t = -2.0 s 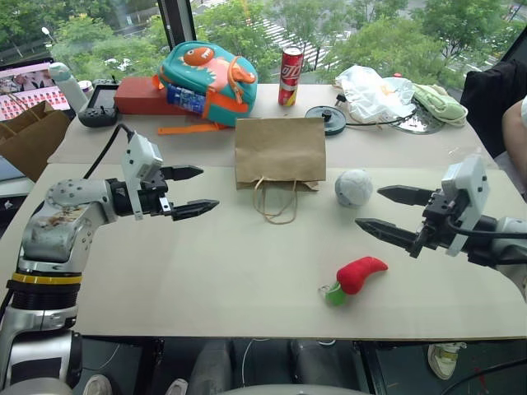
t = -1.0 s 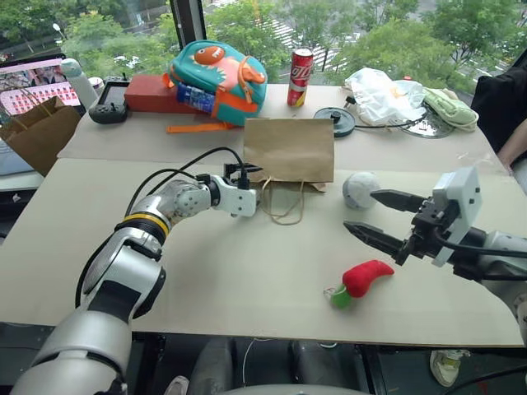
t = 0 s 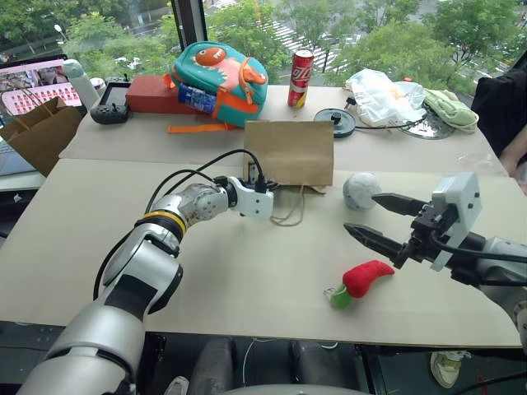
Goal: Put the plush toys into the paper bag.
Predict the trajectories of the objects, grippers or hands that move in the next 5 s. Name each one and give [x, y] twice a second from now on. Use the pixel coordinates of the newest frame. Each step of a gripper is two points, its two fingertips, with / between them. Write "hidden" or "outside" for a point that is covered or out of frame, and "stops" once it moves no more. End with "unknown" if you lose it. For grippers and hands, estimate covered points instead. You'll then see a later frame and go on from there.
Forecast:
brown paper bag: [289, 157] [291, 157] [280, 167] [283, 170] [287, 172] [288, 172] [286, 174] [287, 171] stops
grey plush ball: [361, 191] [361, 191] [357, 190] [357, 190] [357, 190] [355, 189] [352, 188] [353, 189] [352, 188] [352, 188] [374, 179]
left gripper: [278, 187]/[279, 184] [279, 179]/[280, 177] [266, 170]/[267, 166] [270, 164]/[271, 160] [278, 162]/[278, 158] [282, 156]/[282, 152] [282, 149]/[282, 145] [279, 155]/[279, 151] [280, 156]/[280, 151] [280, 155]/[280, 151] [278, 149]/[278, 145]
right gripper: [343, 225]/[371, 197] [345, 223]/[374, 195] [342, 231]/[371, 209] [323, 219]/[347, 204] [298, 203]/[315, 195] [288, 196]/[300, 189] [285, 211]/[293, 203] [318, 202]/[325, 198] [343, 183]/[362, 177] [339, 188]/[354, 178] [367, 180]/[380, 172]

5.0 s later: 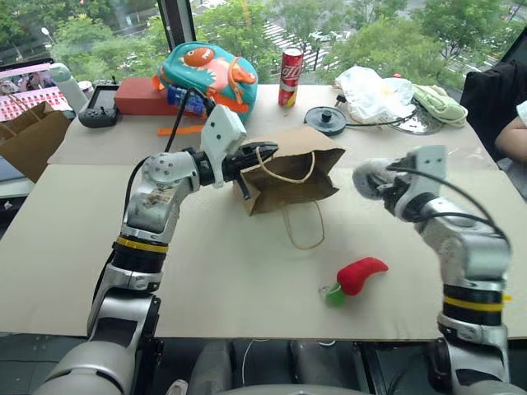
brown paper bag: [287, 170] [286, 170] [269, 172] [265, 172] [267, 172] [269, 179] [261, 183] stops
grey plush ball: [374, 179] [310, 191] [305, 173] [290, 177] [291, 179] [305, 182] [268, 179] [259, 184] stops
red plush chili pepper: [354, 278] [352, 276] [354, 278] [353, 277] [356, 280] [353, 278] [354, 278] [354, 279] [352, 282] [354, 278] [342, 193]
left gripper: [278, 149]/[278, 145] [282, 145]/[281, 141] [285, 146]/[284, 143] [285, 148]/[284, 144] [286, 147]/[284, 143] [286, 129]/[284, 126] [271, 143]/[269, 139] [267, 157]/[266, 154] stops
right gripper: [367, 180]/[380, 172] [302, 192]/[320, 180] [293, 175]/[309, 165] [280, 171]/[303, 159] [315, 184]/[343, 173] [335, 209]/[363, 198] [334, 213]/[361, 202] [345, 253]/[366, 232] [348, 287]/[360, 258] [348, 276]/[354, 267] [346, 191]/[356, 179]

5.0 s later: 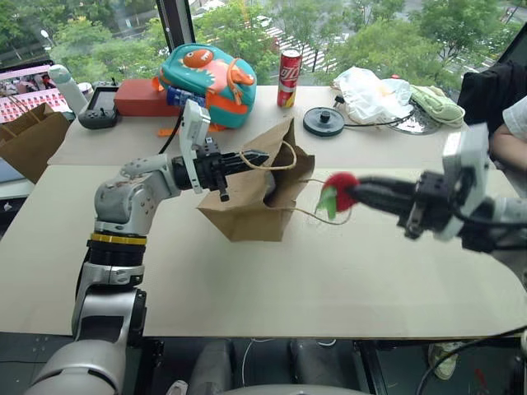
brown paper bag: [259, 186] [259, 186] [259, 187] [260, 187] [262, 187] [263, 186] [268, 187] [276, 189] [269, 191] stops
grey plush ball: [259, 186] [259, 186] hidden hidden hidden [264, 188] [269, 188] [278, 187] [274, 188] stops
red plush chili pepper: [342, 193] [302, 186] [281, 194] [280, 195] [279, 198] [279, 198] [282, 197] [283, 188] [272, 197] [270, 198] [268, 199]
left gripper: [269, 157]/[268, 153] [271, 156]/[269, 152] [272, 156]/[270, 152] [273, 156]/[271, 152] [273, 155]/[271, 151] [273, 154]/[272, 151] [275, 153]/[273, 149] [274, 151]/[273, 146] [252, 161]/[252, 153] [239, 165]/[230, 159] [226, 170]/[207, 165]
right gripper: [346, 191]/[356, 179] [303, 185]/[310, 175] [272, 197]/[284, 182] [275, 201]/[291, 181] [290, 210]/[300, 197] [304, 217]/[307, 214] [308, 213]/[311, 210] [306, 187]/[309, 184] [283, 187]/[288, 180] [293, 185]/[306, 164] [302, 184]/[324, 148]

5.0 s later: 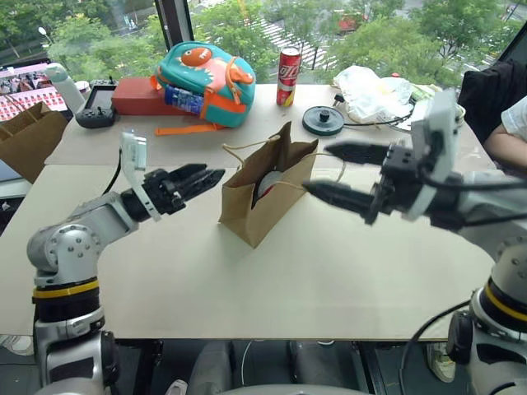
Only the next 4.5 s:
brown paper bag: [266, 188] [267, 188] [270, 189] [268, 188] [268, 187] [269, 185] [272, 179] [268, 186] [255, 241] [259, 243]
left gripper: [226, 170]/[207, 165] [233, 200]/[215, 185] [245, 223]/[229, 199] [262, 222]/[244, 197] [260, 211]/[246, 197] [254, 200]/[250, 197] [258, 194]/[254, 192] [243, 201]/[241, 198] [231, 241]/[229, 238] [224, 255]/[220, 228]
right gripper: [302, 184]/[324, 148] [288, 197]/[298, 181] [264, 194]/[268, 192] [253, 191]/[257, 188] [253, 191]/[256, 188] [256, 193]/[259, 190] [269, 203]/[272, 200] [351, 201]/[352, 198] [354, 215]/[356, 212] [348, 222]/[349, 220]

